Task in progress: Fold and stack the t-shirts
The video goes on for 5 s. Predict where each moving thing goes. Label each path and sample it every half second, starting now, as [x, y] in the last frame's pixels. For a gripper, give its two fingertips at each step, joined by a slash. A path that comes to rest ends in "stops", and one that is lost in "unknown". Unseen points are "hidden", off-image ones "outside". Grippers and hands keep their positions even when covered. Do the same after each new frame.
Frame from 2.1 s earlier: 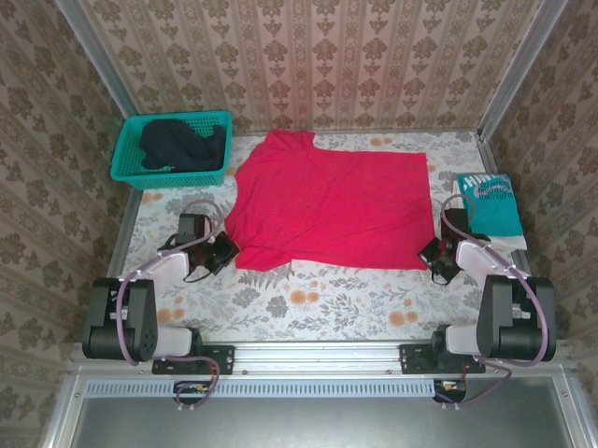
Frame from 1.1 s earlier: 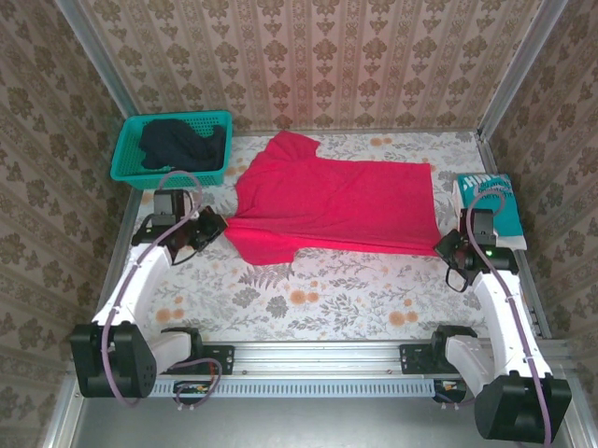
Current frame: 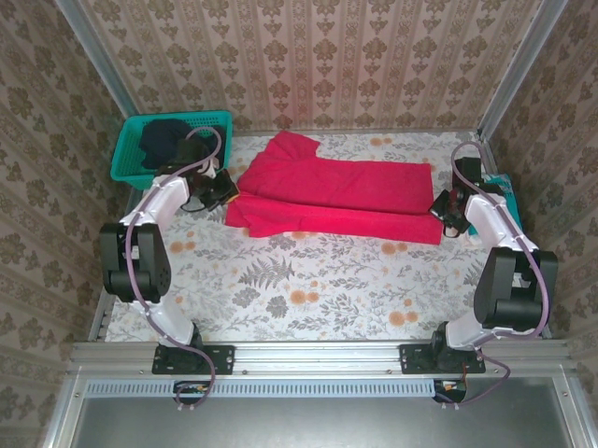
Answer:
robot's left gripper: [236, 195]/[237, 195] [231, 225]/[232, 225] [231, 224]/[232, 224] [236, 211]/[236, 211] [238, 206]/[241, 204] [235, 213]/[259, 198] [241, 240]/[261, 225] [254, 241]/[261, 233] [247, 248]/[257, 238] [250, 246]/[254, 243] [253, 238]/[253, 237]
robot's right gripper: [443, 218]/[443, 218] [448, 246]/[448, 246] [445, 245]/[445, 245] [440, 232]/[441, 232] [435, 223]/[443, 228] [422, 216]/[441, 231] [399, 225]/[417, 238] [399, 226]/[417, 239] [402, 225]/[420, 238] stops

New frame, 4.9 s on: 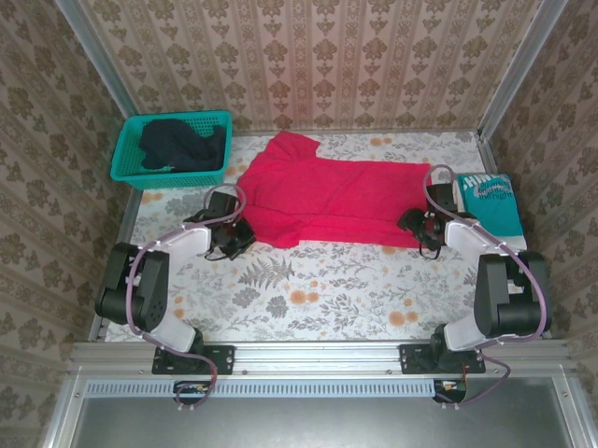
robot's left gripper: [252, 242]/[253, 242] [253, 214]/[253, 214] [254, 205]/[254, 205] stops
robot's right gripper: [405, 224]/[422, 237] [406, 224]/[423, 237] [399, 226]/[414, 238] [400, 215]/[412, 225] [388, 215]/[399, 227] [374, 213]/[382, 228] [364, 214]/[372, 229] [361, 217]/[369, 233] [368, 204]/[377, 220] [373, 192]/[381, 207] [342, 199]/[352, 213]

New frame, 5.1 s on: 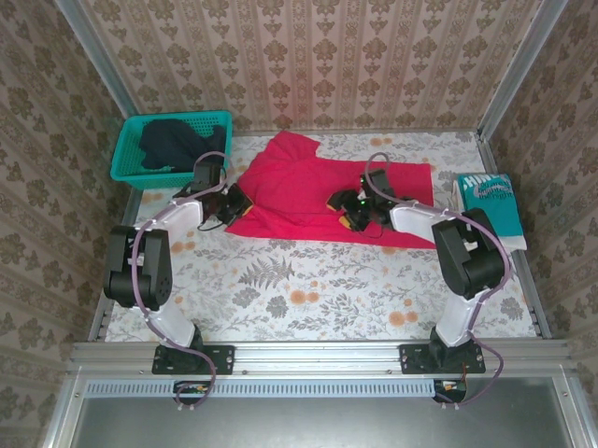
robot's left gripper: [250, 206]/[251, 206] [250, 206]/[251, 205] [250, 206]/[251, 205] [251, 205]/[251, 205] [251, 205]/[251, 204] [252, 212]/[252, 211] [242, 230]/[248, 221] [231, 233]/[231, 233] [217, 239]/[220, 236] [224, 231]/[229, 226] [226, 235]/[230, 230]
robot's right gripper: [331, 205]/[341, 218] [326, 208]/[336, 222] [328, 193]/[337, 207] [332, 201]/[342, 214] [337, 199]/[337, 199] [340, 191]/[343, 194] [345, 191]/[357, 203] [370, 201]/[384, 213] [402, 224]/[415, 238] [405, 222]/[416, 236] [410, 204]/[418, 217]

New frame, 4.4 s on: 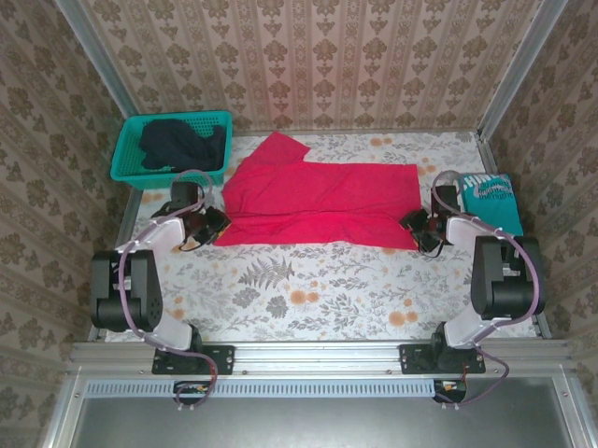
red t-shirt: [317, 197] [317, 197] [317, 197] [315, 204] [316, 215] [320, 225] [321, 225] [325, 225] [330, 228] stops
robot's left gripper: [223, 229]/[228, 224] [226, 235]/[230, 230] [225, 235]/[229, 230] [225, 237]/[229, 232] [223, 258]/[228, 253] [211, 239]/[226, 227] [237, 221]/[262, 206] [259, 228]/[282, 212] [231, 192]/[257, 182] [242, 171]/[265, 173] [245, 168]/[269, 170]
robot's right gripper: [404, 226]/[415, 240] [409, 207]/[418, 220] [416, 194]/[424, 208] [385, 207]/[397, 219] [391, 239]/[403, 251] [386, 234]/[402, 246] [363, 193]/[389, 205] [380, 191]/[402, 207] [387, 182]/[409, 196] [372, 191]/[394, 204] [373, 208]/[393, 222]

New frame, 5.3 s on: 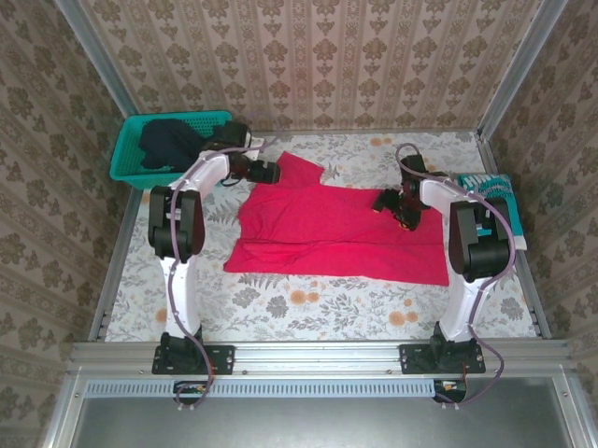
robot's left gripper: [251, 175]/[275, 177] [260, 177]/[278, 181] [265, 180]/[275, 182] [266, 180]/[273, 181] [265, 182]/[273, 182] [269, 183]/[270, 183] [269, 181]/[270, 181] [270, 164]/[271, 164] stops
robot's right gripper: [378, 211]/[401, 224] [383, 213]/[407, 226] [383, 206]/[406, 219] [384, 203]/[407, 216] [385, 203]/[408, 216] [385, 206]/[408, 219] [387, 206]/[410, 219] [416, 180]/[439, 195] [433, 186]/[446, 194] [435, 193]/[444, 198] [441, 197]/[441, 197]

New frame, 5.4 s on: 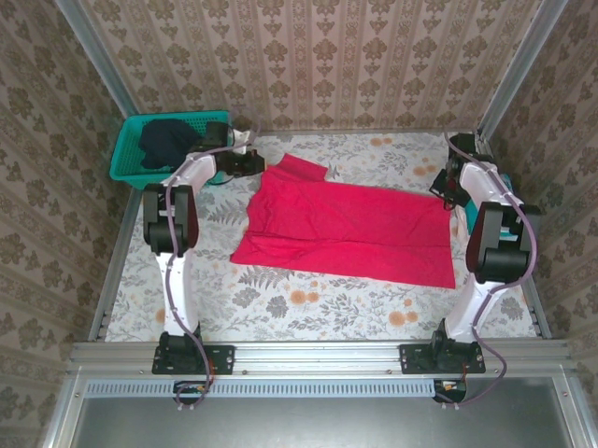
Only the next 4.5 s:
red t-shirt: [340, 226] [339, 236] [339, 244] [340, 248] [342, 249] [345, 248] [343, 251] [343, 251] [343, 251] [349, 240]
robot's left gripper: [266, 167]/[266, 167] [263, 169]/[263, 169] [258, 187]/[258, 187] [250, 206]/[250, 206] [247, 225]/[247, 225] [245, 214]/[245, 214] [246, 244]/[247, 243] [236, 253]/[250, 247] [253, 235]/[282, 232] [267, 211]/[293, 207]
robot's right gripper: [447, 198]/[447, 198] [452, 211]/[453, 211] [453, 237]/[453, 237] [453, 249]/[453, 249] [452, 263]/[453, 263] [461, 229]/[462, 229] [452, 262]/[452, 262] [442, 252]/[458, 265] [397, 232]/[420, 242] [391, 246]/[410, 256]

